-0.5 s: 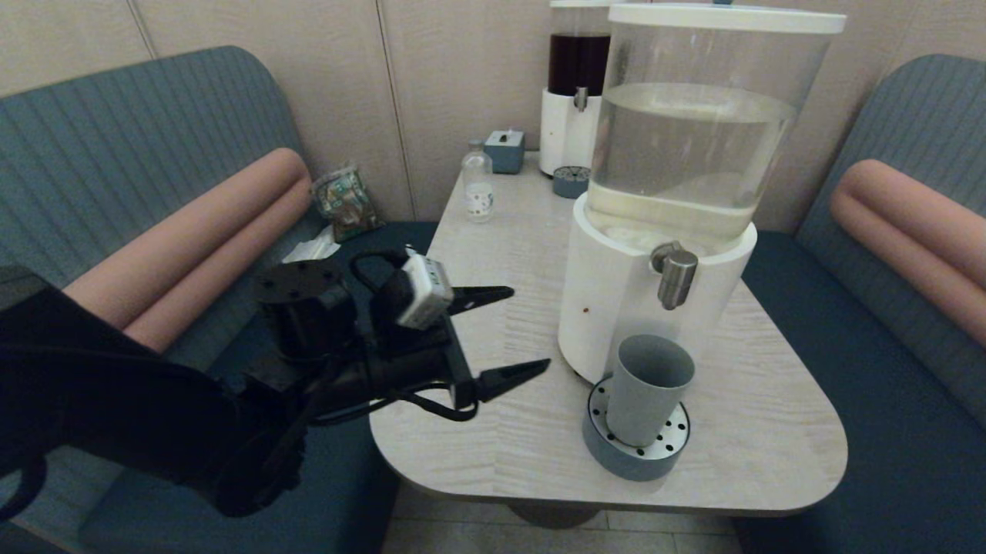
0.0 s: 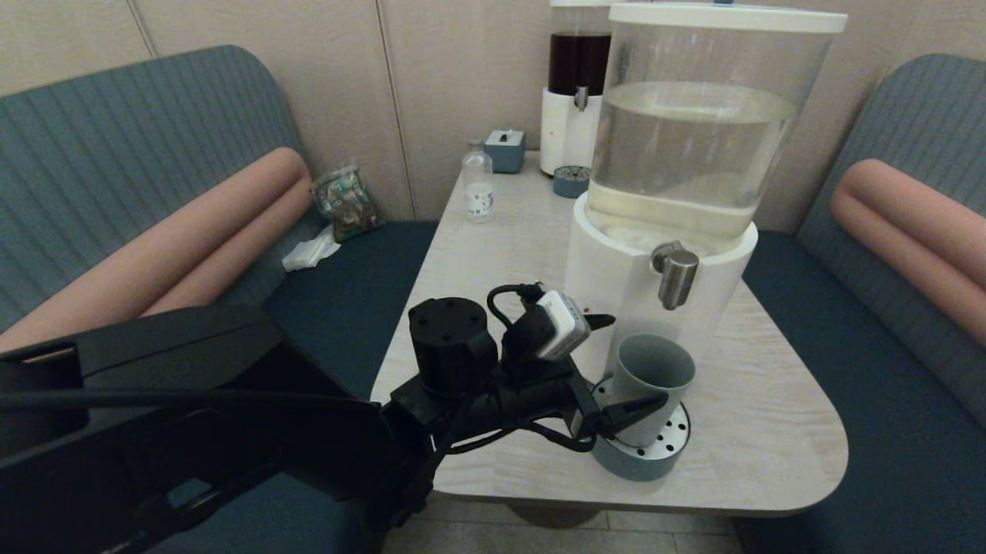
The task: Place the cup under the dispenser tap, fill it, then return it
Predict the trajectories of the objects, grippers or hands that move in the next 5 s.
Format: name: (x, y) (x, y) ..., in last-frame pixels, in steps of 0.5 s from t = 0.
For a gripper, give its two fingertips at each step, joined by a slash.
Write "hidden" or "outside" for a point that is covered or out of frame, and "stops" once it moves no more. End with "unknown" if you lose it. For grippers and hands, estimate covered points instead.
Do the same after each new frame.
grey cup: (647, 391) (650, 388) (654, 384) (640, 383) (532, 319) (464, 255) (456, 280) (454, 292) (453, 294) stops
black robot gripper: (615, 319)/(669, 397) (628, 328)/(679, 397) (640, 337)/(689, 397) (628, 341)/(679, 400) (519, 286)/(570, 323) (451, 231)/(495, 251) (440, 257)/(482, 275) (437, 269)/(479, 288) (436, 270)/(477, 288) (430, 273)/(473, 290) (423, 274)/(463, 292)

